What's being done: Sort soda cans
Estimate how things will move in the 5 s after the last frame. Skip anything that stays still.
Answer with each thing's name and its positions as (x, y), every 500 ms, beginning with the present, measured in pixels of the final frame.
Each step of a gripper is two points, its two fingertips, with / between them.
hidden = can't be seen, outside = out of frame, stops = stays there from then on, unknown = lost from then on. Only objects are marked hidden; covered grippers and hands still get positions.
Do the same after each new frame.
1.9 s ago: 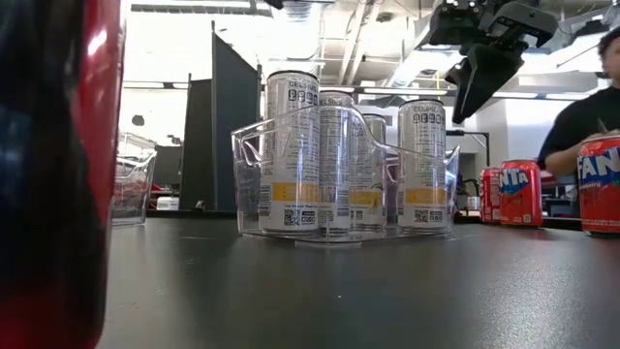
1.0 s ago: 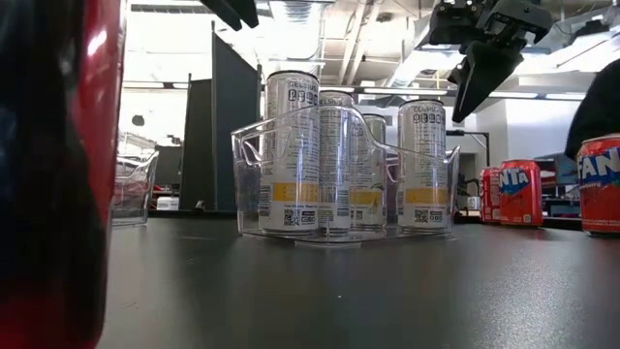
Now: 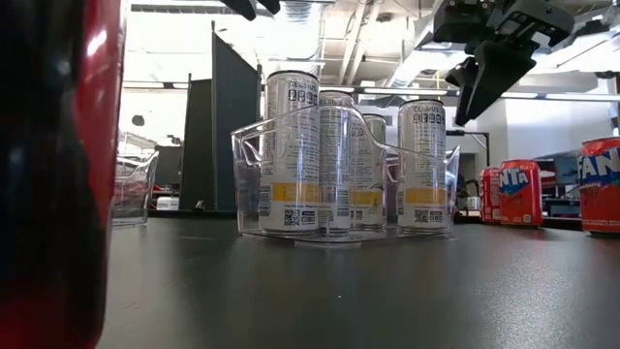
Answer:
left gripper: (252, 20)/(276, 14) (251, 26)/(274, 18) (251, 26)/(273, 20) (244, 31)/(263, 26) (230, 43)/(241, 37) (241, 39)/(253, 34) (253, 53)/(267, 52) (259, 79)/(271, 78) (242, 87)/(251, 86) (253, 102)/(267, 101) (265, 118)/(282, 116)
right gripper: (455, 124)/(462, 126) (469, 135)/(479, 134) (485, 158)/(500, 154) (495, 172)/(510, 168) (491, 166)/(506, 163) (500, 124)/(508, 126) (498, 112)/(503, 115) (500, 114)/(506, 117) (500, 114)/(505, 117) (498, 111)/(504, 114) (497, 108)/(503, 112)

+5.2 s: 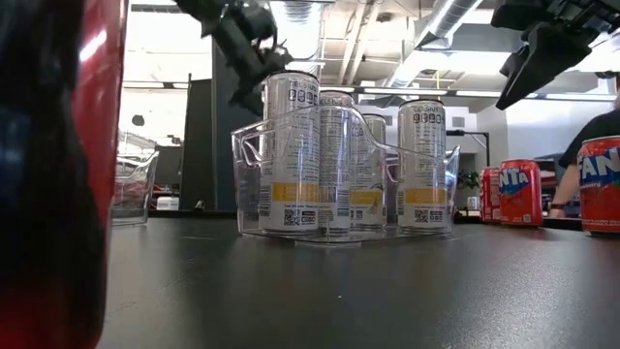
left gripper: (269, 124)/(289, 122) (274, 123)/(304, 121) (276, 123)/(312, 122) (274, 127)/(313, 127) (273, 137)/(313, 137) (274, 150)/(314, 150) (275, 161)/(314, 161) (275, 170)/(314, 170) (275, 171)/(314, 171) (277, 171)/(312, 171) (278, 168)/(309, 168)

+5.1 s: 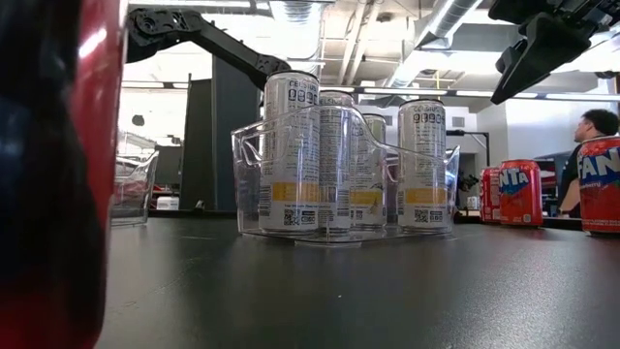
red soda can: hidden hidden hidden hidden (246, 58) (199, 42) (135, 53) hidden hidden hidden hidden
left gripper: (278, 168)/(309, 168) (277, 145)/(308, 145) (275, 119)/(305, 119) (262, 88)/(289, 90) (238, 52)/(262, 55) (188, 38)/(216, 39) (121, 47)/(153, 48) (91, 93)/(120, 96) (73, 135)/(102, 140) (74, 156)/(104, 163) (72, 165)/(103, 171)
right gripper: (491, 101)/(497, 105) (491, 101)/(496, 104) (490, 101)/(496, 104) (490, 100)/(496, 103) (488, 99)/(494, 103) (485, 97)/(490, 100) stops

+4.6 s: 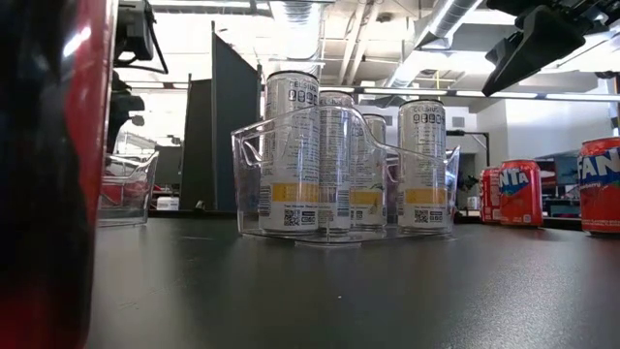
left gripper: (74, 160)/(105, 167) (72, 167)/(103, 173) (71, 164)/(105, 168) (70, 161)/(108, 164) (74, 148)/(113, 150) (90, 134)/(125, 133) (117, 130)/(142, 126) (91, 151)/(120, 152) (79, 157)/(107, 159) (72, 158)/(98, 160) (71, 152)/(97, 154)

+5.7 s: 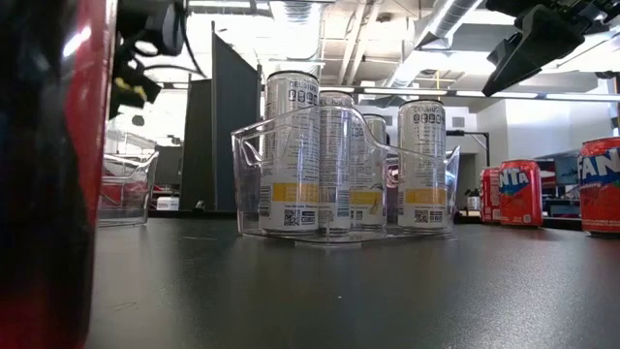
left gripper: (70, 143)/(94, 145) (144, 114)/(155, 112) (189, 108)/(197, 106) (226, 107)/(234, 107) (244, 108)/(250, 108) (228, 99)/(233, 98) (210, 68)/(216, 65) stops
right gripper: (482, 93)/(487, 97) (469, 79)/(475, 83) (462, 83)/(477, 87) (457, 90)/(483, 94) (459, 104)/(493, 106) (474, 125)/(511, 124) (490, 146)/(533, 143) (496, 166)/(541, 163) (499, 176)/(543, 174) (498, 182)/(543, 180) (499, 187)/(543, 185)

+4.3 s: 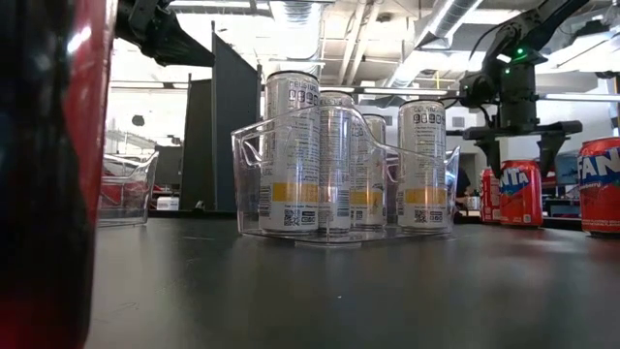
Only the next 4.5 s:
red Fanta can: (520, 193) (520, 193) (520, 193) (520, 193) (520, 193) (520, 193) (520, 193) (519, 193) (509, 174) (481, 147)
right gripper: (498, 179)/(543, 177) (499, 185)/(543, 183) (499, 190)/(543, 188) (500, 195)/(543, 191) (500, 195)/(543, 191) (500, 195)/(543, 191) (499, 194)/(542, 190) (499, 194)/(542, 190) (490, 174)/(532, 171) (463, 147)/(503, 149)

